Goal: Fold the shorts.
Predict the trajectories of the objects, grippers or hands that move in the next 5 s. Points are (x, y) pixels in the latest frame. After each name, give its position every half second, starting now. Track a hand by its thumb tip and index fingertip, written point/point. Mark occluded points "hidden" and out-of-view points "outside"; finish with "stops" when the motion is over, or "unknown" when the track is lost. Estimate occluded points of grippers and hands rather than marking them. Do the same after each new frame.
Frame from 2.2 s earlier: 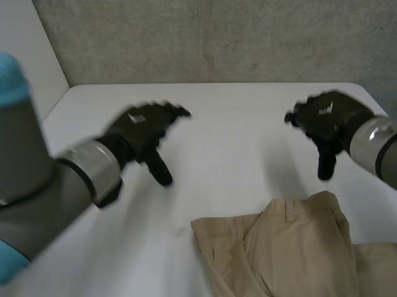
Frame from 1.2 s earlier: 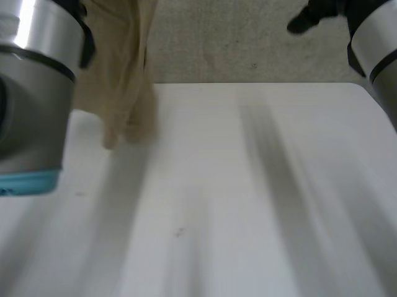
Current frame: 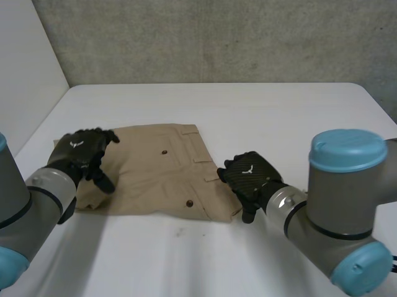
khaki shorts: (141, 172) (140, 172) (139, 168) (141, 168) (159, 218) (162, 211) (164, 201) (164, 186) (164, 173) (161, 175) (161, 176)
left robot hand: (110, 189)/(117, 140) (107, 213)/(114, 172) (104, 188)/(110, 152) (96, 124)/(102, 100) (132, 167)/(141, 140) (135, 196)/(149, 149) (134, 207)/(150, 153) (128, 189)/(139, 153) (123, 176)/(131, 153) (125, 175)/(133, 152) (124, 167)/(132, 143)
right robot hand: (247, 220)/(220, 173) (239, 207)/(217, 170) (242, 190)/(226, 160) (270, 117)/(259, 94) (273, 142)/(257, 117) (271, 157)/(254, 115) (269, 173)/(250, 120) (267, 190)/(246, 137) (252, 209)/(233, 156) (200, 227)/(191, 180) (188, 219)/(181, 177)

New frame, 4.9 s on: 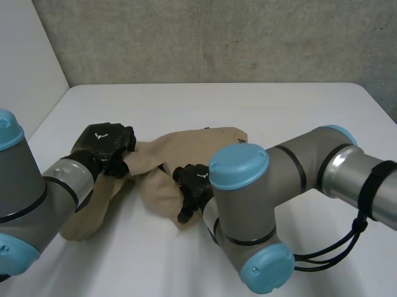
khaki shorts: (160, 175) (165, 180) (171, 186) (174, 189) (176, 189) (173, 152) (191, 129) (222, 175) (210, 163) (211, 189) (211, 189)
left robot hand: (124, 171)/(132, 148) (123, 153)/(130, 120) (123, 136)/(129, 91) (122, 151)/(129, 102) (123, 214)/(131, 173) (91, 169)/(100, 139) (73, 73)/(81, 54) (117, 118)/(122, 99) (114, 119)/(119, 99) (135, 172)/(142, 150) (140, 177)/(146, 156)
right robot hand: (182, 220)/(176, 178) (211, 215)/(201, 177) (239, 210)/(225, 177) (254, 200)/(239, 170) (248, 182)/(235, 155) (262, 134)/(247, 105) (289, 94)/(270, 61) (293, 122)/(274, 94) (300, 134)/(280, 106) (287, 173)/(268, 131) (289, 209)/(273, 169)

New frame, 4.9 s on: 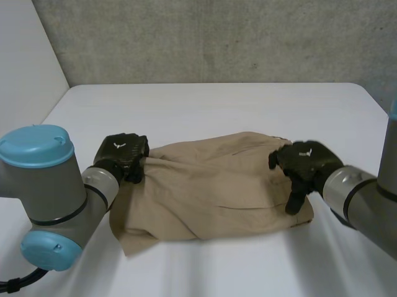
khaki shorts: (211, 189) (210, 189) (207, 186) (203, 184) (200, 176) (210, 134) (228, 99) (220, 122) (195, 133) (204, 175) (208, 204)
left robot hand: (140, 176)/(146, 155) (140, 178)/(146, 157) (139, 187)/(145, 168) (139, 195)/(143, 178) (131, 179)/(134, 162) (118, 147)/(122, 129) outside (103, 69)/(107, 52) (107, 158)/(110, 139) (119, 241)/(123, 226) (132, 250)/(139, 230)
right robot hand: (291, 210)/(272, 165) (283, 206)/(274, 187) (288, 189)/(280, 170) (293, 171)/(285, 152) (299, 151)/(292, 132) (305, 137)/(297, 118) outside (306, 74)/(296, 51) (280, 147)/(269, 124) (292, 207)/(276, 183) (308, 242)/(287, 221)

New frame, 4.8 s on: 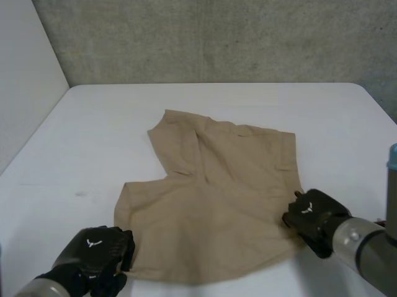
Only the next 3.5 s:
khaki shorts: (208, 201) (209, 209) (210, 213) stops
left robot hand: (122, 280)/(127, 266) (148, 204)/(157, 177) (168, 157)/(181, 125) (178, 157)/(194, 132) (186, 163)/(203, 143) (186, 166)/(201, 151) (182, 161)/(196, 146) (177, 151)/(191, 134)

